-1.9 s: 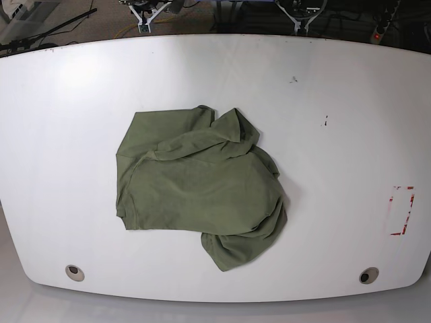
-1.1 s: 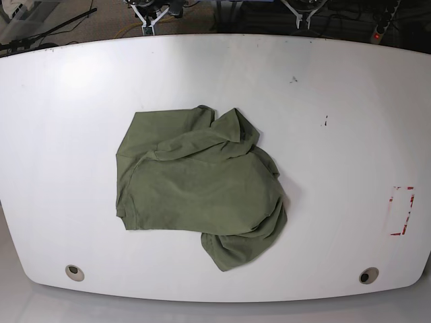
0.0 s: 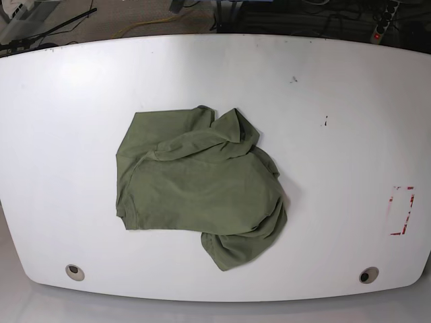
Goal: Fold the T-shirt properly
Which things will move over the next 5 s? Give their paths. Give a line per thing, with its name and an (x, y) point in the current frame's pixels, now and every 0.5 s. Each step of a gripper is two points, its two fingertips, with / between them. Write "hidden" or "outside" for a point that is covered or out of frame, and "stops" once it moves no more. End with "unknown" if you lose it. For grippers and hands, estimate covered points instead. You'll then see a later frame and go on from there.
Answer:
robot's left gripper: outside (351, 8)/outside (352, 30)/(319, 20) (354, 59)/(320, 50) (354, 66)/(319, 58) (355, 83)/(320, 76) (358, 101)/(323, 96) (359, 110)/(324, 104) (360, 114)/(325, 109) (358, 112)/(324, 107) (356, 111)/(321, 106)
robot's right gripper: outside outside (151, 26)/(126, 28) (153, 80)/(128, 83) (150, 139)/(125, 142) (135, 186)/(113, 184) (135, 200)/(116, 195) (138, 202)/(119, 196) (141, 202)/(121, 197) (149, 195)/(130, 190) (139, 196)/(138, 195)

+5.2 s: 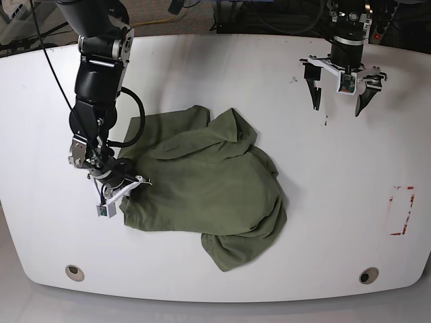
olive green T-shirt: (201, 183) (187, 200) (169, 238) (168, 251) (172, 257) (177, 260) stops
robot's left gripper: (356, 111)/(321, 106) (357, 118)/(322, 113) (358, 155)/(323, 151) (344, 183)/(307, 179) (336, 198)/(300, 193) (277, 199)/(245, 187) (249, 201)/(220, 185) (218, 203)/(192, 187) (233, 218)/(205, 205) (229, 216)/(203, 200) (218, 213)/(193, 196)
robot's right gripper: (136, 199)/(135, 198) (124, 231)/(123, 231) (104, 297)/(103, 298) outside outside outside outside outside outside stops

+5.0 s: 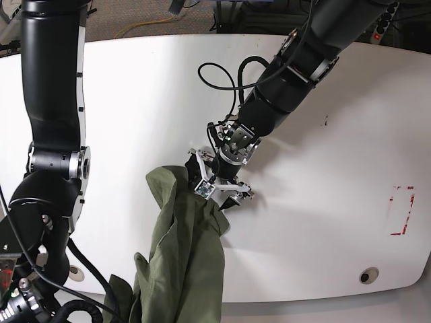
olive green T-shirt: (178, 258) (178, 257) (177, 257) (177, 259) (200, 260) (238, 257) (245, 251) (243, 250) (241, 250) (239, 254) (232, 259)
robot's left gripper: (218, 213)/(193, 196) (205, 210)/(205, 209) (211, 204)/(211, 204) (226, 192)/(226, 191) (264, 195)/(263, 194) (299, 196)/(299, 196) (297, 189)/(270, 180) (283, 168)/(251, 155) (266, 177)/(234, 167) (255, 180)/(225, 170) (238, 174)/(236, 173)

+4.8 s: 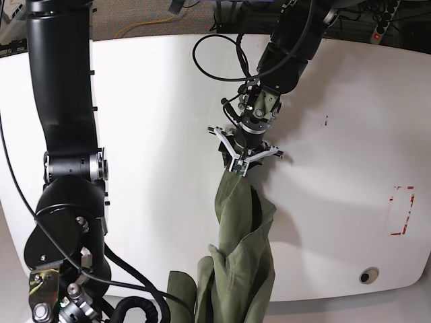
olive green T-shirt: (236, 258) (221, 262) (198, 262) (190, 256) (193, 270) (193, 228) (222, 188) (242, 171) (256, 154) (264, 139) (266, 136)
robot's left gripper: (243, 176)/(230, 172) (245, 174)/(244, 174) (279, 200)/(277, 200) (358, 245)/(357, 245) (392, 276)/(390, 276) (370, 221)/(368, 221) (358, 174)/(357, 174) (348, 148)/(347, 148) (371, 125)/(369, 124) (393, 112)/(392, 112) (396, 113)/(395, 112)
robot's right gripper: outside outside outside outside outside (60, 281)/(59, 281) (84, 211)/(83, 210) (105, 170)/(105, 170) (107, 140)/(106, 140) (114, 118)/(113, 118) (128, 139)/(102, 140)

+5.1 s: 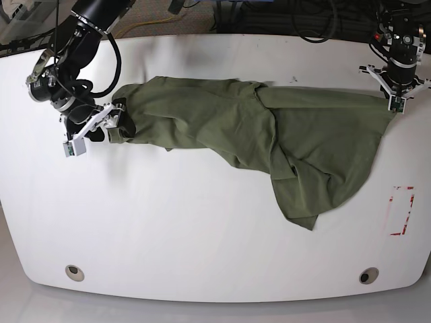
olive green T-shirt: (266, 136) (265, 136) (265, 136) (265, 136) (265, 136) (265, 136) (265, 136) (261, 140) (243, 148) (231, 164) (233, 168)
robot's left gripper: (396, 113)/(395, 113) (390, 111)/(389, 110) (390, 116)/(389, 116) (390, 115)/(389, 115) (390, 115)/(389, 115) (386, 115)/(385, 115) (386, 115)/(385, 115) (387, 115)/(386, 115) (387, 120)/(386, 120) (384, 118)/(383, 118) (384, 124)/(383, 124)
robot's right gripper: (129, 137)/(103, 138) (132, 98)/(109, 101) (158, 80)/(139, 81) (169, 83)/(153, 83) (166, 83)/(162, 83) (163, 86)/(162, 86) (155, 80)/(154, 80) (131, 122)/(130, 122) (101, 195)/(101, 195) (95, 247)/(94, 247) (106, 236)/(76, 235)

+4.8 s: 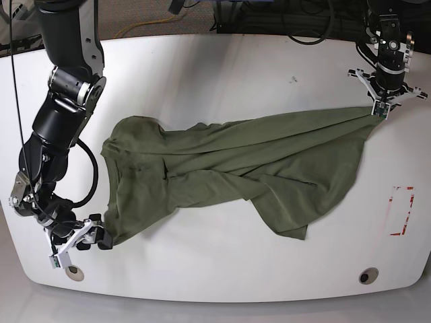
olive green T-shirt: (232, 168) (233, 168) (233, 168) (233, 168) (234, 168) (232, 164) (221, 171) (212, 205) (239, 276) (276, 283) (251, 241)
robot's left gripper: (384, 119)/(383, 118) (385, 128)/(384, 128) (379, 133)/(378, 132) (379, 132)/(377, 132) (378, 132)/(377, 132) (378, 133)/(377, 132) (362, 183)/(361, 183) (368, 251)/(367, 251) (424, 322)/(422, 322) outside (393, 286)/(391, 285)
robot's right gripper: (104, 248)/(89, 247) (100, 202)/(76, 201) (102, 151)/(82, 147) (126, 148)/(107, 142) (120, 151)/(119, 151) (112, 140)/(111, 139) (99, 165)/(98, 165) (81, 251)/(80, 251) outside outside (71, 261)/(70, 261)

